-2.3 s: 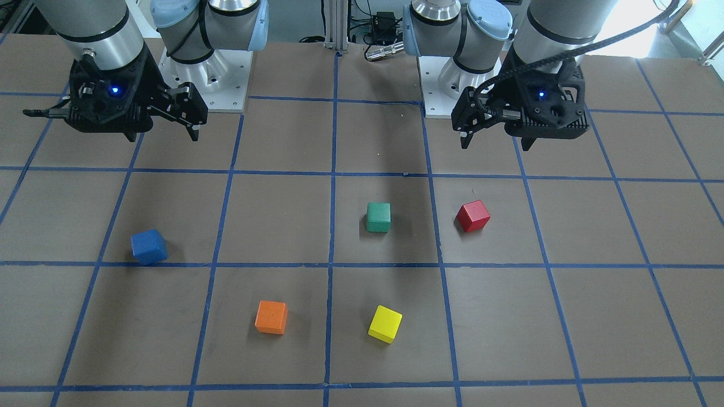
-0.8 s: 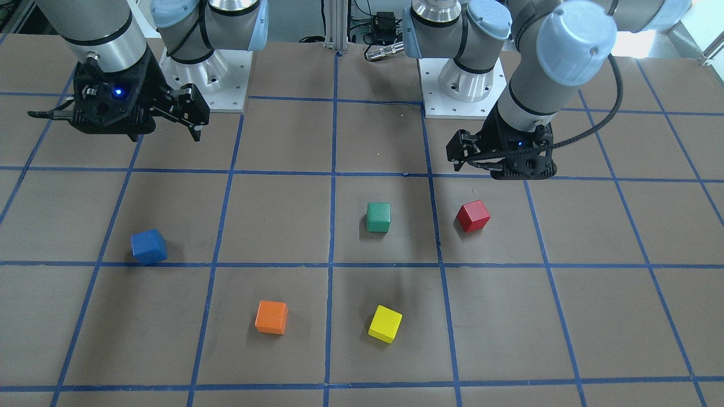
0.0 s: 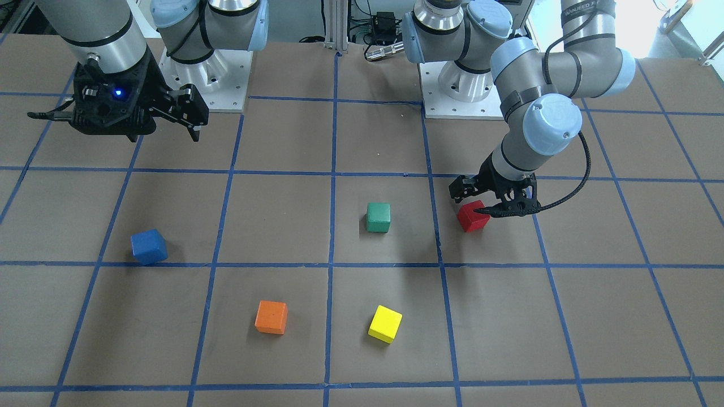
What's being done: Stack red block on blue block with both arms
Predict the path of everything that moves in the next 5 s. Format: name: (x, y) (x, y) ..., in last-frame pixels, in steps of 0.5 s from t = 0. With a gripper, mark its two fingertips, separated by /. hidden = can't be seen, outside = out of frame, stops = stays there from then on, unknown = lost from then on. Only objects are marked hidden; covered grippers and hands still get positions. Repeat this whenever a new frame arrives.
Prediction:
red block: (473, 216) (473, 216) (441, 220) (405, 224) (374, 233) (348, 248) (329, 260) stops
robot's left gripper: (494, 195)/(457, 199) (485, 206)/(452, 210) (484, 218)/(463, 219) (443, 221)/(419, 217) (376, 229)/(352, 223) (351, 251)/(327, 246) (349, 254)/(311, 247) (394, 244)/(346, 235) (474, 192)/(421, 182) (507, 158)/(451, 150) (511, 167)/(455, 160)
robot's right gripper: (192, 136)/(135, 135) (192, 136)/(134, 135) (192, 136)/(135, 136) (193, 137)/(136, 136) (194, 138)/(137, 137) (194, 139)/(137, 138) (193, 139)/(137, 138) (195, 145)/(138, 144) (200, 170)/(144, 171) (262, 212)/(210, 218) (318, 236)/(271, 240)

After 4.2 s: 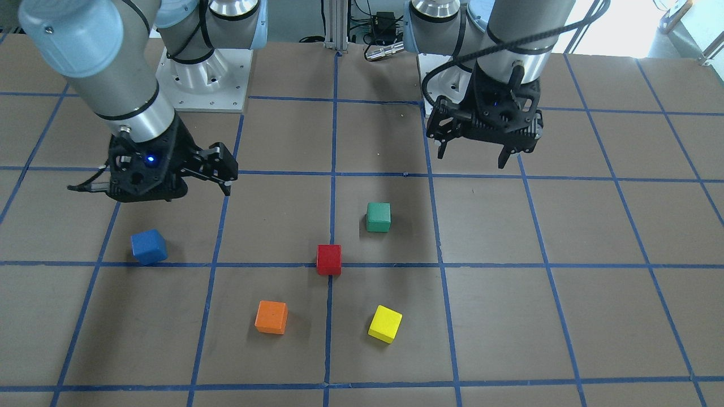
red block: (329, 260) (329, 260) (329, 260) (329, 260) (329, 260) (311, 251) (282, 238) (246, 231) (203, 234) (159, 238) (135, 238)
robot's left gripper: (495, 169)/(440, 160) (511, 164)/(455, 158) (510, 161)/(454, 154) (506, 156)/(452, 149) (502, 153)/(448, 147) stops
robot's right gripper: (221, 188)/(167, 191) (301, 228)/(252, 233) (327, 242)/(282, 244) (342, 257)/(300, 259) (341, 259)/(302, 261) (333, 260)/(309, 261) (316, 249)/(290, 249) (240, 221)/(210, 222) (177, 219)/(146, 223) (154, 231)/(124, 238) (142, 231)/(114, 238)

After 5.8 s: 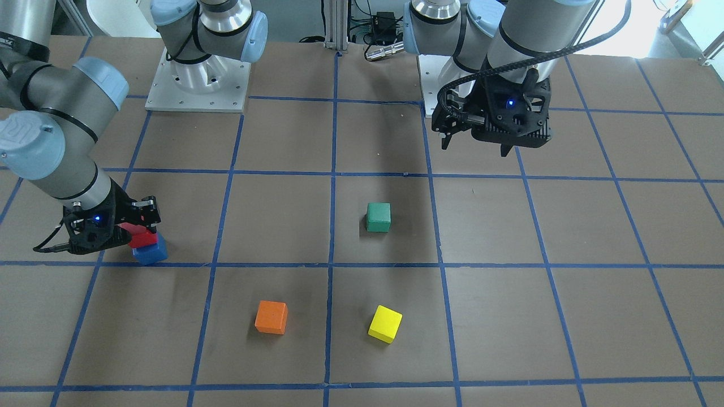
robot's right gripper: (148, 227)/(120, 234) (147, 229)/(119, 236) (147, 230)/(120, 237) (148, 230)/(120, 236) (153, 227)/(106, 237) (139, 203)/(87, 212) (152, 172)/(96, 177) (177, 168)/(120, 169) (189, 154)/(133, 155) (203, 146)/(146, 144) (213, 142)/(157, 140)

